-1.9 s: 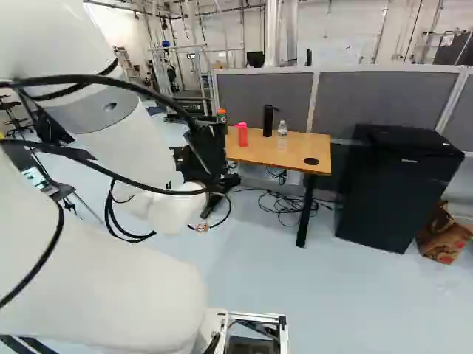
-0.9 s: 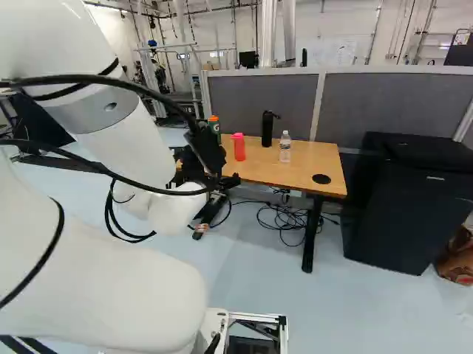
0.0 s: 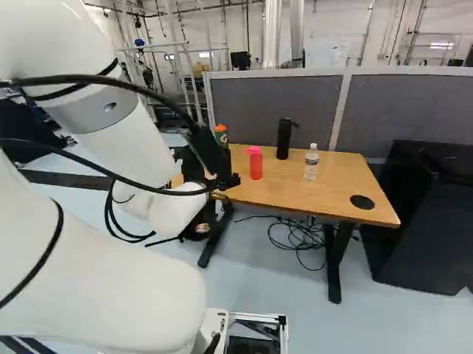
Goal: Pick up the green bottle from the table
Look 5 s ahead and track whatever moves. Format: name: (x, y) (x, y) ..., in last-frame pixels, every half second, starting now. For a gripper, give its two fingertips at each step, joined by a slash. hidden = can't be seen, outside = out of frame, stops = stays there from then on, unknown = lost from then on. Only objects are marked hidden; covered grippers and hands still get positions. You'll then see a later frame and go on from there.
black two-finger gripper: (194, 176)/(237, 178) (194, 176)/(237, 178) (193, 176)/(236, 178) (193, 168)/(237, 170) (195, 158)/(238, 160) (199, 146)/(239, 148) (204, 138)/(240, 139) (207, 132)/(241, 133) (208, 132)/(239, 133) (207, 133)/(236, 135) (206, 135)/(234, 136)

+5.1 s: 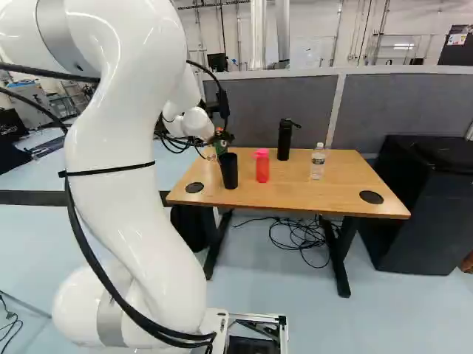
green bottle with orange cap: (221, 146) (221, 146) (221, 146) (221, 146) (220, 145) (219, 140) (215, 136) (211, 130) (208, 129) (203, 131) (199, 135)
black two-finger gripper: (206, 135)/(234, 136) (207, 135)/(233, 136) (208, 133)/(233, 135) (208, 135)/(230, 136) (211, 136)/(226, 136) (210, 130)/(225, 131) (206, 125)/(222, 126) (202, 120)/(219, 120) (198, 119)/(215, 118) (193, 122)/(211, 120) (188, 126)/(207, 124)

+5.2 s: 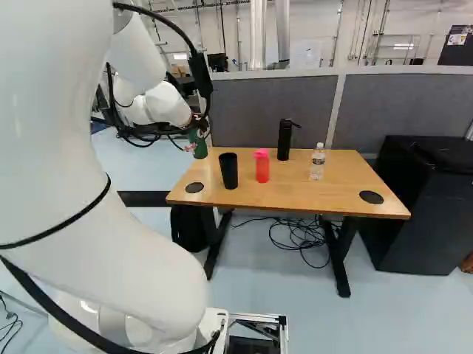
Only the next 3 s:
green bottle with orange cap: (197, 137) (198, 139) (203, 148) (207, 157) (211, 166) (214, 175) (216, 181)
black two-finger gripper: (186, 128)/(205, 125) (187, 130)/(206, 128) (192, 140)/(211, 138) (196, 150)/(216, 149) (200, 160)/(221, 159) (202, 171)/(224, 170) (203, 177)/(225, 176)

